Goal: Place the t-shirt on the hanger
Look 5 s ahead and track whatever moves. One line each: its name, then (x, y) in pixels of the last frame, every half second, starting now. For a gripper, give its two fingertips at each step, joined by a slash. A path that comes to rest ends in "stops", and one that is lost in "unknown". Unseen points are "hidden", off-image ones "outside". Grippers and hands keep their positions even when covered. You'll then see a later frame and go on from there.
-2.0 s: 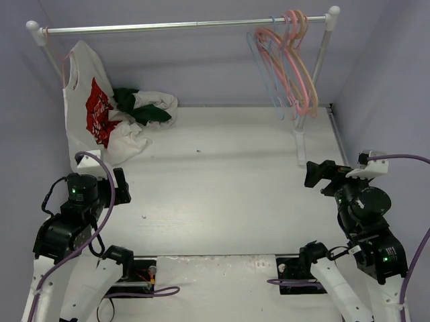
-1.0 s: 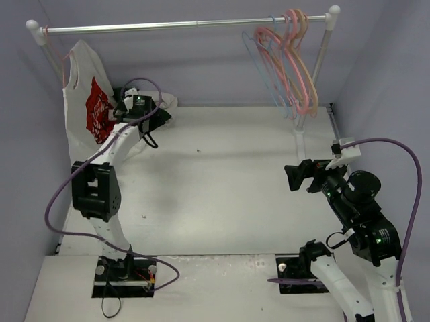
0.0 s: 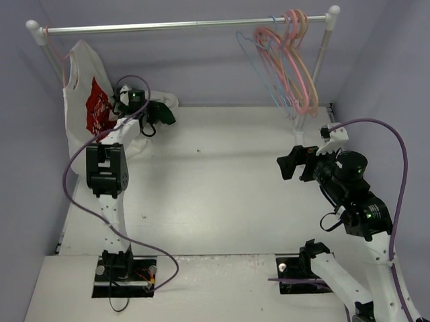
white t-shirt with green sleeves: (145, 108) (172, 143) (195, 171) (195, 171) (195, 171) (193, 172) (179, 185) (168, 196) stops
robot's left gripper: (158, 109)/(159, 109) (210, 147)/(219, 146) (164, 169)/(172, 165) (138, 178)/(144, 172) (132, 194)/(141, 186) (122, 184)/(133, 177) (116, 169)/(127, 163) (166, 174)/(175, 174) (186, 169)/(195, 168) (191, 172)/(197, 171) (194, 176)/(194, 176)
robot's right gripper: (278, 159)/(303, 155) (266, 165)/(290, 155) (243, 170)/(255, 162) (189, 200)/(196, 191) (171, 208)/(176, 199) (163, 185)/(163, 185) (205, 138)/(205, 137) (221, 195)/(222, 195) (225, 193)/(225, 192) (226, 190)/(227, 190) (227, 188)/(227, 188)

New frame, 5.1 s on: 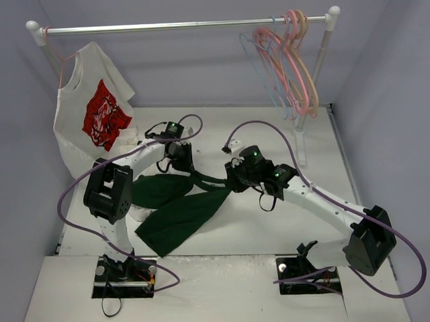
white t-shirt with green sleeves: (169, 194) (181, 171) (189, 156) (191, 170) stops
blue wire hanger: (267, 67) (267, 67) (267, 67) (267, 67) (267, 67) (267, 67) (267, 67) (266, 67) (262, 74) (254, 86) (252, 124)
robot's left gripper: (194, 170)/(194, 170) (155, 60)/(155, 60) (165, 124)/(165, 124) (181, 170)/(181, 170) (182, 158)/(193, 156) (166, 165)/(180, 163) (160, 177)/(174, 175) (160, 180)/(174, 178) (160, 180)/(174, 178) (161, 181)/(175, 180) (175, 181)/(187, 178)
robot's right gripper: (227, 184)/(228, 184) (221, 80)/(221, 79) (222, 145)/(222, 144) (224, 174)/(235, 166) (217, 96)/(234, 85) (265, 77)/(283, 73) (269, 88)/(278, 86) (266, 96)/(276, 94) (269, 91)/(270, 91) (270, 98)/(271, 98) (271, 154)/(272, 154)

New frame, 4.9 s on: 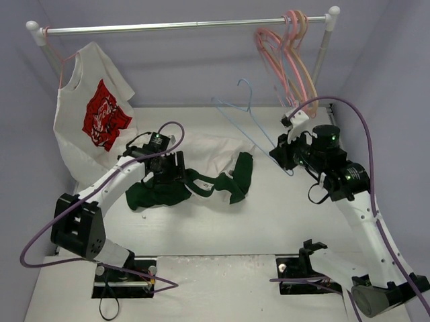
white t-shirt with green sleeves: (191, 172) (191, 172) (191, 171) (191, 169) (191, 168) (191, 169) (191, 169) (191, 169) (190, 168) (187, 155) (185, 154)
blue wire hanger: (252, 123) (255, 129) (253, 138) (240, 148) (227, 162) (225, 163) (224, 161) (222, 161) (220, 162) (208, 147) (203, 145)
robot's left gripper: (174, 182)/(186, 180) (179, 174)/(189, 172) (183, 172)/(186, 172) (173, 141)/(174, 141) (179, 138)/(179, 138) (171, 145)/(172, 145) (177, 146)/(178, 147) (174, 142)/(175, 143) (179, 140)/(180, 140) (177, 127)/(178, 128) (175, 117)/(177, 118)
robot's right gripper: (271, 152)/(271, 152) (274, 159)/(274, 159) (273, 165)/(274, 165) (265, 173)/(265, 173) (254, 184)/(254, 183) (253, 183)/(253, 182) (251, 181)/(251, 181) (250, 185)/(250, 184) (246, 185)/(246, 185) (235, 171)/(235, 171) (229, 160)/(229, 159)

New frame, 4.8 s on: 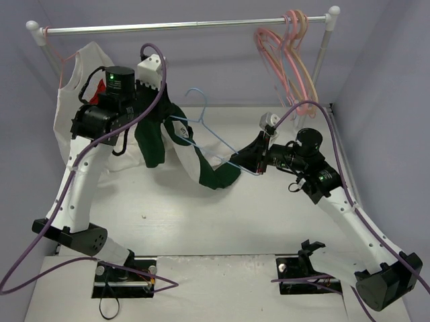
white t-shirt with green sleeves: (184, 146) (186, 166) (186, 162) (189, 157) (189, 157) (187, 155) (184, 159) (182, 160) (183, 157) (182, 158) (179, 164)
blue wire hanger: (204, 136) (202, 156) (200, 152) (200, 140) (200, 136) (197, 138) (194, 143) (196, 141) (197, 137) (195, 139) (193, 145)
robot's left gripper: (175, 109)/(175, 109) (184, 139)/(184, 139) (188, 133)/(188, 133) (197, 134)/(197, 134) (182, 130)/(196, 137) (161, 116)/(176, 124) (175, 112)/(185, 124) (166, 114)/(177, 123) (165, 118)/(174, 127) (171, 125)/(175, 129) (178, 135)/(181, 138)
robot's right gripper: (230, 159)/(230, 159) (228, 174)/(229, 174) (226, 169)/(226, 168) (223, 158)/(224, 157) (223, 156)/(223, 156) (222, 157)/(222, 157) (221, 158)/(221, 158) (224, 157)/(224, 156) (224, 153)/(224, 153) (223, 153)/(223, 153) (221, 154)/(221, 154)

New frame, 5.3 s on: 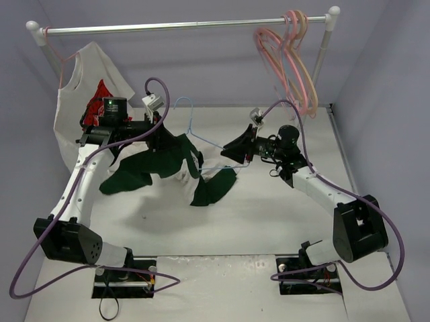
white t-shirt with green sleeves: (177, 168) (175, 172) (173, 178) (173, 178) (173, 178) (173, 178) (175, 178) (177, 179) (181, 163) (185, 142) (190, 161)
blue wire hanger: (192, 149) (181, 149) (172, 157) (173, 158) (173, 158) (173, 157) (173, 157) (175, 161) (179, 143) (187, 114) (198, 137)
robot's left gripper: (181, 143)/(181, 143) (176, 146)/(176, 146) (170, 157)/(170, 157) (172, 158)/(172, 158) (172, 157)/(172, 157) (171, 157)/(171, 157) (171, 158)/(171, 158) (173, 164)/(173, 164) (175, 146)/(175, 146) (181, 116)/(182, 116) (195, 140)/(195, 141)
robot's right gripper: (221, 152)/(222, 148) (234, 132)/(239, 130) (212, 162)/(219, 161) (200, 171)/(206, 171) (195, 171)/(201, 171) (193, 173)/(198, 174) (202, 167)/(202, 168) (225, 153)/(225, 153) (226, 132)/(226, 132) (220, 101)/(220, 101) (218, 138)/(218, 137)

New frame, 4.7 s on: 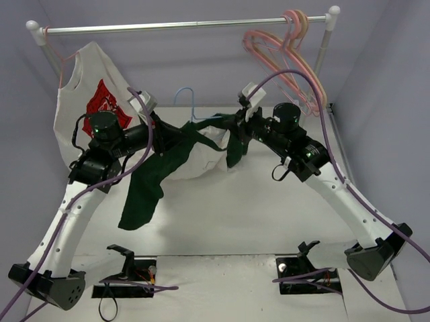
white t-shirt with green sleeves: (180, 158) (200, 164) (200, 164) (204, 164) (204, 166) (204, 165) (203, 167) (209, 168) (220, 156) (214, 88) (214, 91)
blue wire hanger: (192, 130) (203, 143) (203, 148) (203, 148) (204, 150) (204, 149) (201, 146) (203, 141) (207, 123) (217, 23) (215, 26)
robot's left gripper: (188, 134)/(188, 134) (198, 145)/(198, 145) (199, 149)/(199, 149) (199, 147)/(199, 148) (200, 152)/(200, 152) (200, 150)/(200, 151) (198, 148)/(198, 149) (185, 143)/(187, 146) (148, 112)/(166, 119) (111, 104)/(134, 103) (118, 123)/(140, 121)
robot's right gripper: (223, 123)/(223, 122) (216, 143)/(216, 142) (220, 161)/(224, 152) (245, 140)/(250, 128) (242, 141)/(246, 128) (239, 146)/(242, 136) (233, 144)/(233, 143) (241, 140)/(241, 139) (243, 128)/(244, 127) (264, 32)/(266, 31) (248, 54)/(249, 53)

